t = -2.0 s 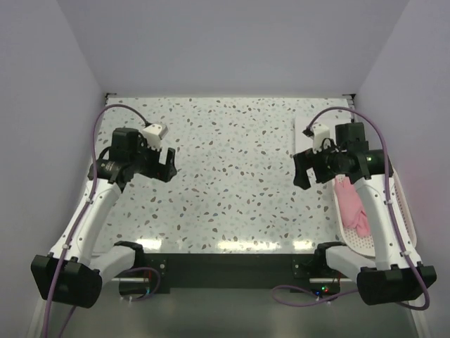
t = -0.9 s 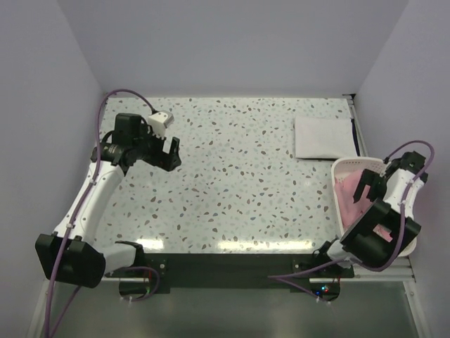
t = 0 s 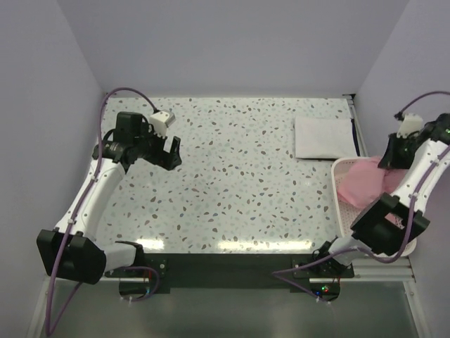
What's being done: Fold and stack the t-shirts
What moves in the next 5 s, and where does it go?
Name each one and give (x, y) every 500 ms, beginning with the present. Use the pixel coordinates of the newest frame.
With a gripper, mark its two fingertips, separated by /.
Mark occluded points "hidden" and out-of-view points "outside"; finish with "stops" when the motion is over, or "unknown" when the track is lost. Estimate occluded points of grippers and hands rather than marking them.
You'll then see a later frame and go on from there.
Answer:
pink t-shirt: (371, 186) (291, 143) (233, 167) (229, 186) (228, 186) (219, 175) (224, 169) (214, 171) stops
robot's left gripper: (161, 151)/(181, 161) (158, 140)/(180, 150) (152, 132)/(174, 143) (161, 167)/(174, 181) (161, 175)/(169, 182) (150, 160)/(150, 160) (145, 159)/(145, 159) (154, 163)/(154, 163) (154, 158)/(157, 160) (135, 166)/(145, 169) (134, 179)/(145, 181)
robot's right gripper: (379, 166)/(380, 166) (302, 108)/(302, 108) (286, 135)/(300, 130) (275, 192)/(283, 182) (269, 207)/(277, 194) (271, 166)/(271, 166) (280, 165)/(280, 165) (269, 157)/(277, 148) (258, 196)/(260, 188) (245, 205)/(247, 197) (246, 202)/(246, 201)

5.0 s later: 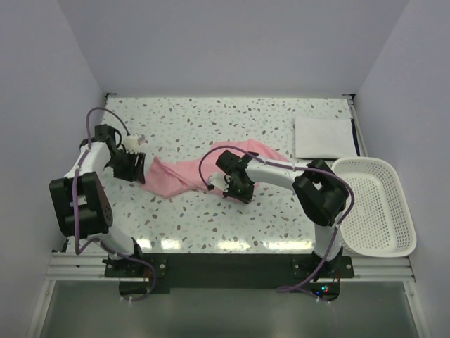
pink t-shirt: (214, 171) (214, 171) (212, 171) (202, 116) (190, 94) (192, 107) (195, 132) (200, 175) (206, 186) stops
robot's left gripper: (133, 180)/(145, 182) (137, 186)/(148, 188) (139, 170)/(139, 170) (104, 74)/(104, 74) (79, 57)/(79, 57) (51, 60)/(51, 60) (3, 53)/(3, 53) (112, 88)/(113, 89) (127, 90)/(140, 98) (139, 152)/(151, 158) (142, 167)/(153, 171)
robot's right gripper: (246, 202)/(246, 201) (246, 201)/(246, 201) (247, 174)/(247, 173) (264, 76)/(265, 75) (288, 42)/(289, 41) (310, 53)/(310, 53) (343, 51)/(344, 51) (273, 96)/(273, 95) (271, 109)/(284, 92) (266, 154)/(277, 139) (267, 172)/(277, 158)

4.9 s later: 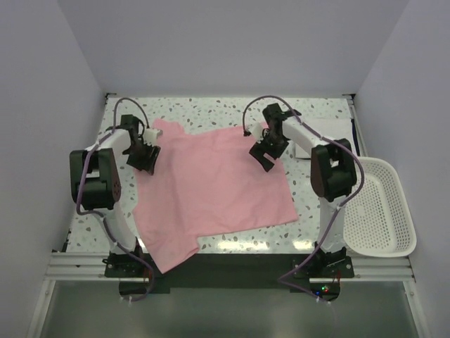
pink t-shirt: (206, 187) (200, 162) (200, 162) (200, 162) (200, 162) (200, 162) (200, 162) (202, 159) (203, 156) (204, 154) (205, 153)
robot's left gripper: (142, 169)/(153, 173) (142, 137)/(153, 141) (140, 137)/(152, 144) (143, 179)/(149, 189) (139, 190)/(145, 200) (137, 210)/(140, 223) (145, 220)/(144, 233) (142, 218)/(142, 218) (135, 207)/(135, 207) (138, 161)/(138, 161) (144, 152)/(144, 152)
robot's right gripper: (267, 171)/(277, 157) (262, 158)/(273, 144) (266, 164)/(275, 151) (273, 205)/(276, 195) (274, 208)/(276, 199) (276, 205)/(277, 202) (276, 204)/(277, 202) (275, 202)/(275, 201) (279, 204)/(280, 203) (280, 189)/(280, 188) (278, 177)/(278, 177)

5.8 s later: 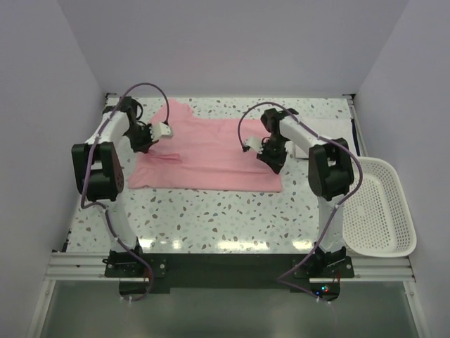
pink t-shirt: (205, 151) (205, 151) (205, 151) (205, 151) (205, 151) (205, 151) (206, 153) (207, 158) (208, 163) stops
robot's left gripper: (147, 152)/(147, 152) (131, 149)/(135, 156) (131, 169)/(137, 174) (131, 170)/(138, 175) (132, 173)/(139, 178) (135, 176)/(135, 176) (133, 185)/(133, 185) (132, 199)/(135, 201) (133, 127)/(143, 135) (151, 111)/(161, 116) (155, 116)/(166, 120)
robot's right gripper: (277, 173)/(277, 172) (277, 173)/(282, 165) (273, 183)/(279, 178) (275, 182)/(282, 178) (277, 187)/(282, 185) (279, 186)/(280, 186) (285, 195)/(286, 194) (286, 204)/(292, 200) (274, 150)/(283, 143) (270, 131)/(278, 126) (274, 131)/(277, 129)

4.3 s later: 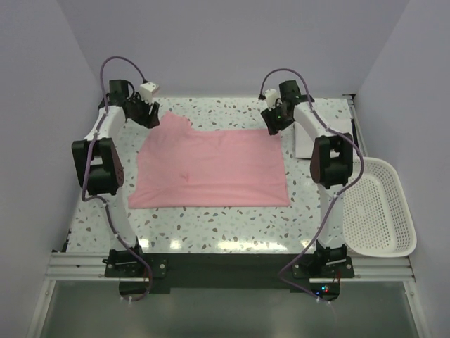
pink t-shirt: (209, 165) (209, 165) (209, 165) (209, 165) (209, 170) (208, 175) (209, 179) stops
robot's left gripper: (149, 117)/(159, 123) (154, 113)/(164, 118) (161, 118)/(170, 122) (167, 118)/(167, 118) (157, 111)/(157, 111) (151, 147)/(151, 147) (151, 171)/(151, 171) (150, 162)/(150, 162) (147, 166)/(151, 170) (147, 156)/(154, 162) (153, 164)/(154, 165)
robot's right gripper: (270, 134)/(278, 128) (272, 131)/(278, 127) (274, 131)/(274, 131) (273, 132)/(274, 132) (278, 127)/(279, 127) (283, 154)/(283, 154) (283, 159)/(283, 159) (283, 160)/(283, 160) (285, 172)/(287, 167) (280, 168)/(283, 162) (277, 172)/(280, 167)

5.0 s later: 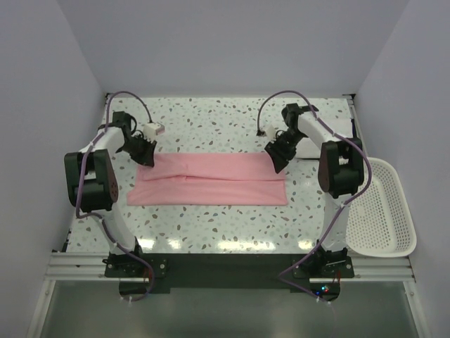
pink t-shirt: (209, 179) (209, 179) (209, 179) (209, 179) (209, 179) (209, 178) (208, 177) (203, 173) (203, 173) (210, 170) (213, 165)
robot's left gripper: (153, 164)/(154, 165) (148, 163)/(153, 167) (149, 162)/(154, 164) (150, 167)/(150, 167) (147, 181)/(147, 181) (142, 151)/(144, 152) (146, 155)/(148, 155) (144, 137)/(147, 137) (135, 142)/(141, 143) (143, 182)/(147, 183) (166, 127)/(171, 129)
robot's right gripper: (277, 172)/(280, 167) (278, 173)/(281, 168) (278, 175)/(282, 170) (279, 177)/(283, 172) (281, 180)/(285, 176) (277, 168)/(281, 164) (273, 165)/(276, 162) (271, 170)/(274, 166) (268, 166)/(272, 162) (269, 181)/(270, 178) (238, 210)/(240, 205)

